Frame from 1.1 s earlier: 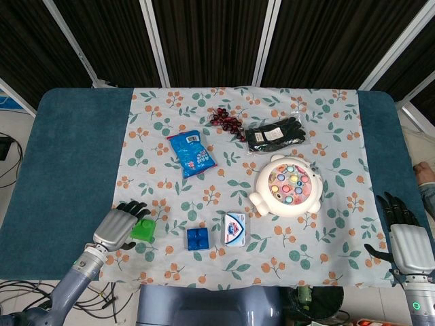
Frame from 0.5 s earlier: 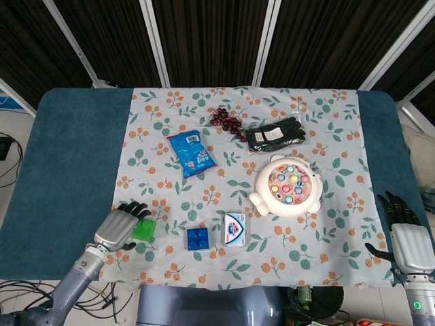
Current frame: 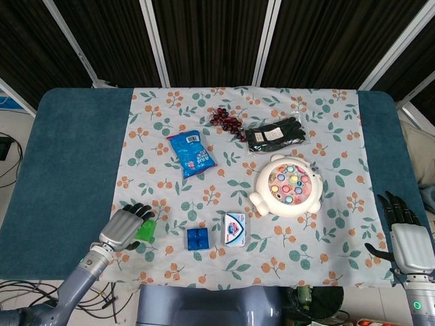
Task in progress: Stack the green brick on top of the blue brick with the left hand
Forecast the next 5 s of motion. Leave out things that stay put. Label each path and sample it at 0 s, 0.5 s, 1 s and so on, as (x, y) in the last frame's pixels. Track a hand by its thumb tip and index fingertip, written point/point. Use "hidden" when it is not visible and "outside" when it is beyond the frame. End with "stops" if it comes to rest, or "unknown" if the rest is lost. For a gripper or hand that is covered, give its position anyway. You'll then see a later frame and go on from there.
green brick: (143, 230) (143, 230) (148, 229) (162, 223) (181, 221) (188, 223) (192, 224) (196, 225) stops
left robot hand: (139, 242)/(154, 215) (144, 242)/(156, 219) (150, 240)/(160, 217) (163, 236)/(173, 211) (183, 234)/(191, 208) (192, 236)/(198, 210) (197, 238)/(201, 211) (201, 237)/(205, 211) (202, 238)/(205, 213) (198, 241)/(205, 215) (197, 242)/(206, 213)

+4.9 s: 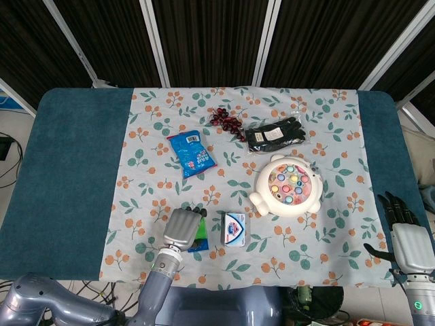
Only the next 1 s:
green brick: (196, 228) (195, 223) (194, 212)
left robot hand: (197, 242)/(205, 215) (194, 240)/(209, 202) (186, 237)/(201, 194)

